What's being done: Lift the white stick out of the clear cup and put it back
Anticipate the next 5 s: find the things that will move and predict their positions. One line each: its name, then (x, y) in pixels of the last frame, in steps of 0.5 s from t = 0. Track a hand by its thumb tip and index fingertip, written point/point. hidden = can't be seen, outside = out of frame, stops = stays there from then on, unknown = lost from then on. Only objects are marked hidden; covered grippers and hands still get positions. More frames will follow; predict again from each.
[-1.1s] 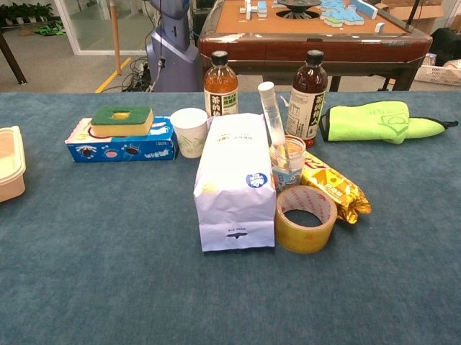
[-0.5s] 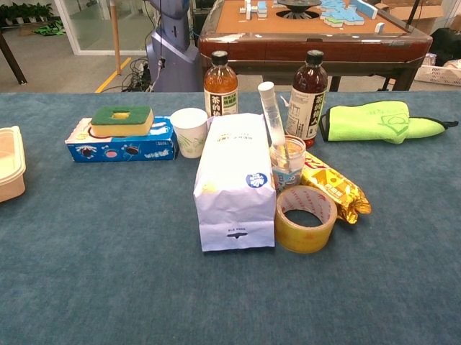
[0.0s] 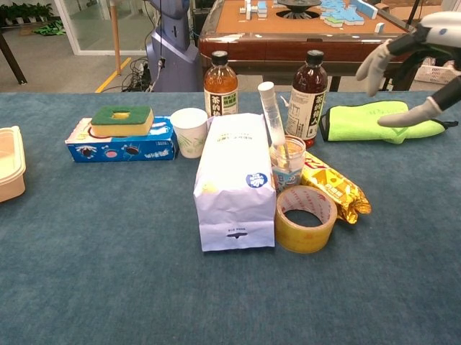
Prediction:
clear tube with white stopper (white stick): (277, 134) (277, 134) (277, 134) (277, 134) (279, 131) (291, 103) (332, 62) (365, 43) (379, 52) (404, 58) (403, 65)
right robot hand: (378, 122)/(371, 95) (314, 133)/(300, 107) (290, 137)/(280, 114) (281, 141)/(274, 118) (281, 140)/(275, 122) (292, 110)/(285, 99) (337, 58)/(326, 52) (376, 27)/(362, 23) (390, 42)/(375, 37) (408, 59)/(395, 51) (413, 54)/(398, 49)

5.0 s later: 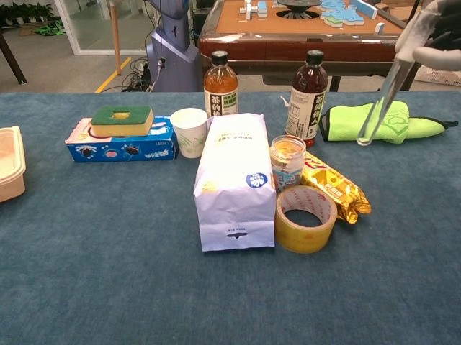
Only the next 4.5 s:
clear tube with white stopper (white stick): (403, 65) (415, 70) (409, 66) (399, 70) (329, 58) (312, 72) (305, 96) (303, 125) (300, 139) (299, 139)
right robot hand: (413, 54)/(398, 49) (421, 68)/(406, 62) (422, 54)/(405, 49) (404, 69)/(391, 61) (339, 46)/(326, 40) (317, 61)/(308, 57) (308, 95)/(298, 87) (304, 131)/(291, 107) (326, 136)/(311, 82) (359, 119)/(344, 38)

